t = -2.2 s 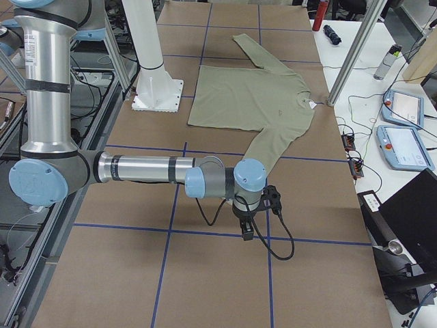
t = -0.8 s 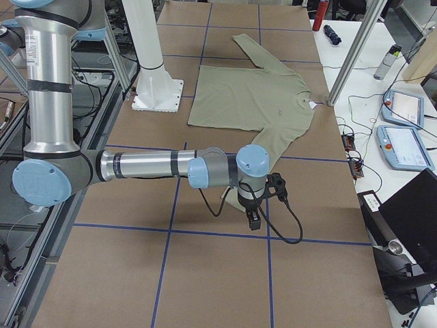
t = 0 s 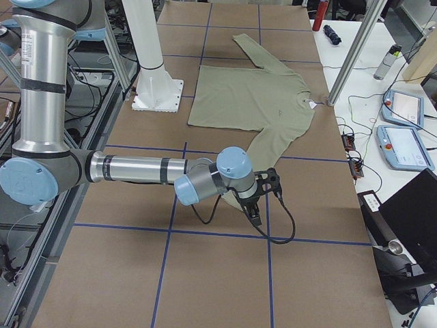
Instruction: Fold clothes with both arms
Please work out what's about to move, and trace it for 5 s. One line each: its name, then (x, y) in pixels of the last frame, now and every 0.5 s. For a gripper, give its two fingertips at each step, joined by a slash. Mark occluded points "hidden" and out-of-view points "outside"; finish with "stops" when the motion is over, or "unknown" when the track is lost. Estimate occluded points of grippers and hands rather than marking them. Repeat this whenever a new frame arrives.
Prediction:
robot's right gripper: (252, 197)/(258, 220) (252, 194)/(251, 216) (248, 192)/(247, 205) (244, 198)/(243, 209) (245, 200)/(245, 209) (244, 201)/(244, 211) (245, 203)/(244, 213) (245, 204)/(244, 212) (247, 206)/(247, 206) (254, 178)/(254, 178) (265, 131)/(265, 131)

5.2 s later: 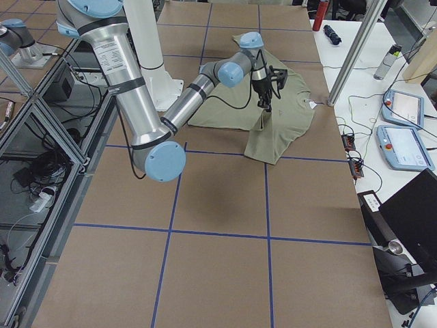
robot's left gripper: outside outside outside outside outside outside outside (257, 2)/(250, 6) (244, 19)/(237, 24) (238, 29)/(231, 35) (237, 32)/(231, 38)
robot's right gripper: (269, 111)/(269, 111) (282, 72)/(282, 72) (282, 59)/(282, 59) (279, 56)/(279, 57) (281, 54)/(280, 55) (285, 45)/(280, 52) (296, 46)/(292, 57) (298, 87)/(300, 101) (290, 139)/(297, 158) (276, 160)/(282, 181) (274, 160)/(280, 182)

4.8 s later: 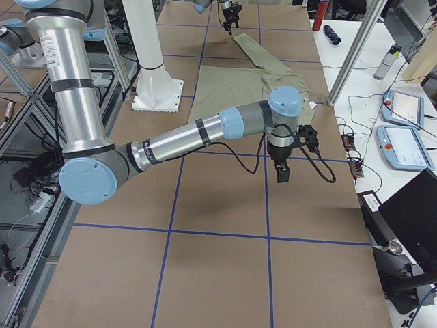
robot's left gripper: (237, 30)/(231, 37) (237, 34)/(231, 39) (236, 35)/(231, 40) (236, 37)/(232, 40) (235, 39)/(235, 39) (240, 36)/(240, 36) (258, 30)/(258, 30) (274, 36)/(274, 36) (279, 71)/(279, 71) (263, 100)/(263, 100) (258, 100)/(257, 102)
robot's right gripper: (274, 160)/(280, 181) (273, 161)/(279, 182) (270, 161)/(276, 182) (268, 162)/(274, 183) (267, 163)/(272, 185) (262, 170)/(266, 192) (257, 178)/(261, 200) (256, 179)/(261, 201) (256, 180)/(260, 202) (256, 180)/(260, 202) (260, 176)/(264, 198)

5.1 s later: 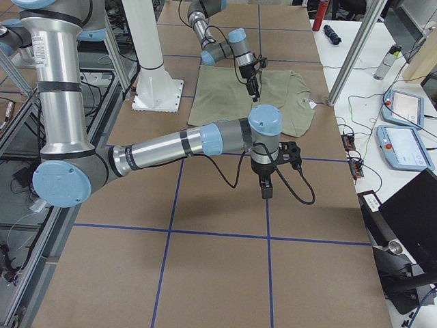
robot's left gripper: (258, 98)/(256, 102) (260, 71)/(255, 77) (263, 47)/(257, 54) (260, 34)/(253, 41) (259, 31)/(251, 37) stops
robot's right gripper: (261, 174)/(266, 196) (272, 150)/(280, 171) (276, 120)/(281, 137) (268, 99)/(271, 111) (262, 88)/(264, 96) (260, 91)/(261, 96) (255, 97)/(257, 100) (255, 101)/(256, 103) stops

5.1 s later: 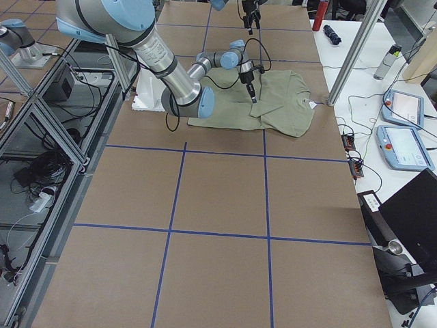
robot's left gripper: (258, 31)/(251, 36) (258, 31)/(251, 36) (258, 31)/(251, 36) (258, 31)/(251, 36) (258, 31)/(251, 36) (252, 33)/(248, 36) (233, 39)/(230, 42) (214, 52)/(215, 53) (208, 61)/(210, 63) (205, 65)/(207, 67) (205, 67)/(206, 69)
robot's right gripper: (255, 103)/(255, 103) (267, 106)/(267, 106) (277, 117)/(277, 117) (280, 118)/(281, 120) (277, 105)/(281, 113) (254, 96)/(254, 108) (224, 97)/(219, 111) (212, 102)/(205, 116) stops

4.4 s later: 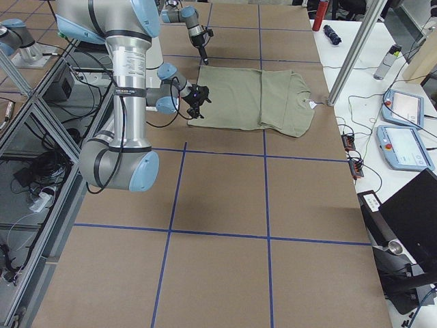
robot's right gripper: (210, 103)/(203, 118) (210, 103)/(203, 118) (210, 103)/(203, 118) (210, 103)/(203, 118) (210, 103)/(203, 117) (210, 103)/(203, 117) (209, 104)/(201, 118) (204, 108)/(196, 120) (200, 114)/(192, 126) (196, 115)/(189, 126) (194, 116)/(187, 126)

